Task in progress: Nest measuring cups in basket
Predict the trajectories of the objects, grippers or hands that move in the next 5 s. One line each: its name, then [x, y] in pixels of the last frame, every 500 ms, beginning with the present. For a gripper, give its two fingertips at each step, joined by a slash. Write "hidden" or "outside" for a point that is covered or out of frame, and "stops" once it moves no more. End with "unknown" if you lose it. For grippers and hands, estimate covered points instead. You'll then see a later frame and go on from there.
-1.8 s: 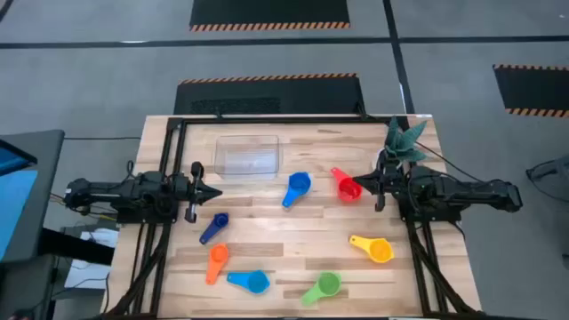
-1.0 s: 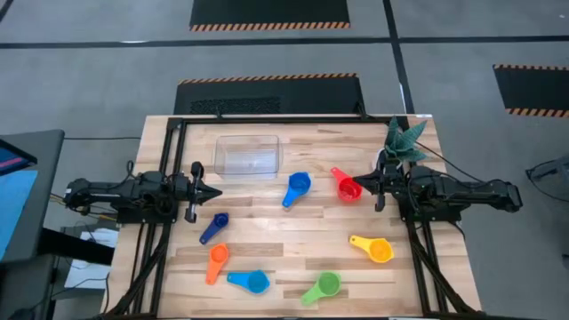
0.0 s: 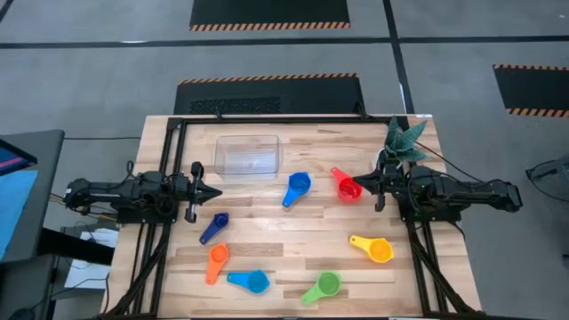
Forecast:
robot's left gripper: [222, 193]/[222, 193] [222, 193]/[222, 193] [222, 193]/[222, 193] [222, 193]/[222, 193] [222, 193]/[222, 193] [222, 192]/[222, 192] [217, 170]/[217, 170] [214, 136]/[214, 136] [295, 148]/[295, 148] [339, 173]/[339, 173] [353, 185]/[353, 185]
robot's right gripper: [352, 180]/[352, 179] [352, 180]/[352, 179] [352, 180]/[352, 179] [352, 180]/[352, 179] [352, 180]/[352, 179] [353, 179]/[353, 178] [353, 179]/[353, 178] [354, 177]/[354, 176] [356, 175]/[356, 175] [404, 163]/[403, 163] [397, 162]/[396, 161]

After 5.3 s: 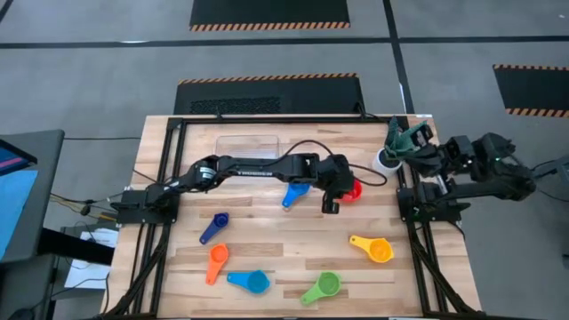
red measuring cup: [347, 185] [347, 185] [347, 185] [346, 185] [345, 185] [344, 185] hidden hidden [234, 159] [241, 158] [244, 159]
robot's left gripper: [349, 188]/[348, 192] [351, 188]/[347, 197] [345, 191]/[341, 200] [348, 188]/[343, 197] [347, 192]/[342, 201] [343, 193]/[341, 196] [338, 179]/[337, 179] [272, 156]/[272, 156] [249, 169]/[249, 169] [256, 164]/[256, 164] [259, 166]/[259, 166]
robot's right gripper: [406, 160]/[405, 159] [415, 162]/[415, 161] [416, 162]/[415, 161] [416, 162]/[416, 160] [418, 161]/[417, 160] [417, 162]/[416, 160] [418, 161]/[418, 160] [419, 160]/[419, 159] [414, 157]/[414, 156] [410, 156]/[410, 155] [407, 158]/[407, 157]

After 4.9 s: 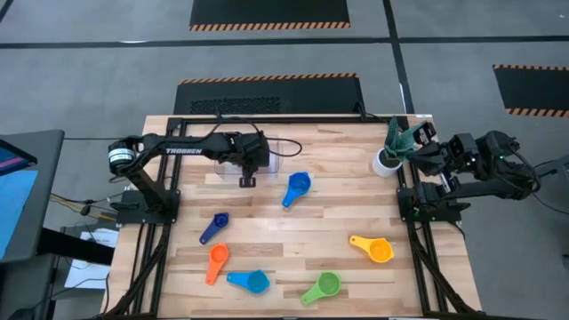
robot's left gripper: [259, 165]/[259, 165] [257, 165]/[257, 165] [254, 167]/[254, 170] [257, 159]/[257, 166] [270, 201]/[269, 208] [237, 203]/[236, 209] stops
robot's right gripper: [407, 158]/[407, 157] [407, 159]/[406, 157] [407, 159]/[406, 157] [406, 160]/[405, 158] [390, 168]/[389, 166] [331, 166]/[331, 165] [306, 164]/[307, 163] [299, 191]/[299, 190] [299, 200]/[297, 191] [302, 196]/[299, 184] [302, 196]/[300, 185]

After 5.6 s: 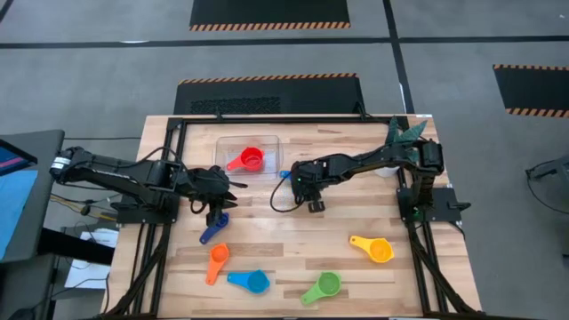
blue measuring cup: [299, 178] [280, 155] [260, 132] [251, 136] [242, 140] [241, 144] [242, 148] [243, 152] stops
robot's right gripper: [302, 197]/[300, 190] [302, 196]/[302, 196] [256, 150]/[256, 150] [233, 137]/[233, 137] [239, 154]/[239, 154] [247, 162]/[247, 162] [250, 168]/[250, 168] [250, 165]/[249, 163] [251, 165]/[250, 162] [252, 165]/[251, 162] [253, 164]/[250, 157]

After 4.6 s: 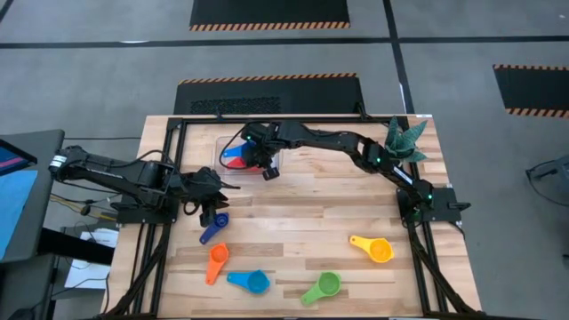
robot's left gripper: [228, 200]/[229, 205] [228, 200]/[229, 205] [228, 200]/[229, 205] [230, 193]/[231, 197] [237, 173]/[239, 177] [244, 159]/[245, 163] [236, 157]/[236, 157] [236, 148]/[236, 148] [236, 150]/[236, 150] [237, 157]/[237, 157] [232, 153]/[232, 153]
robot's right gripper: [252, 165]/[251, 162] [252, 163]/[249, 155] [258, 158]/[256, 149] [314, 166]/[316, 160] [343, 181]/[345, 177] [330, 195]/[331, 191] stops

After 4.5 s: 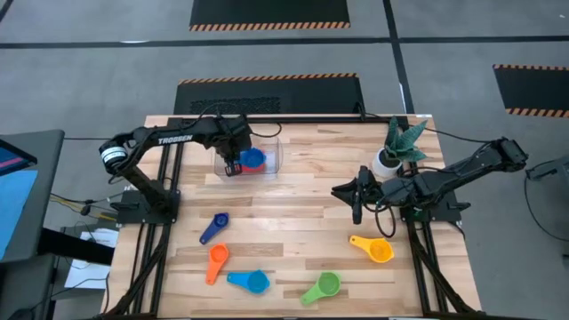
robot's left gripper: [237, 157]/[237, 157] [232, 153]/[232, 153] [234, 154]/[234, 154] [242, 158]/[242, 158] [264, 179]/[264, 179] [253, 207]/[253, 207] [246, 214]/[246, 214] [251, 215]/[251, 215] [256, 211]/[256, 211] [267, 204]/[267, 204] [267, 203]/[267, 203]
robot's right gripper: [331, 193]/[332, 189] [331, 193]/[332, 189] [331, 195]/[332, 191] [331, 197]/[332, 193] [332, 204]/[332, 200] [368, 221]/[370, 218] [381, 245]/[383, 242] [390, 236]/[392, 233] [386, 226]/[388, 223] [381, 226]/[388, 213] [384, 236]/[393, 225]

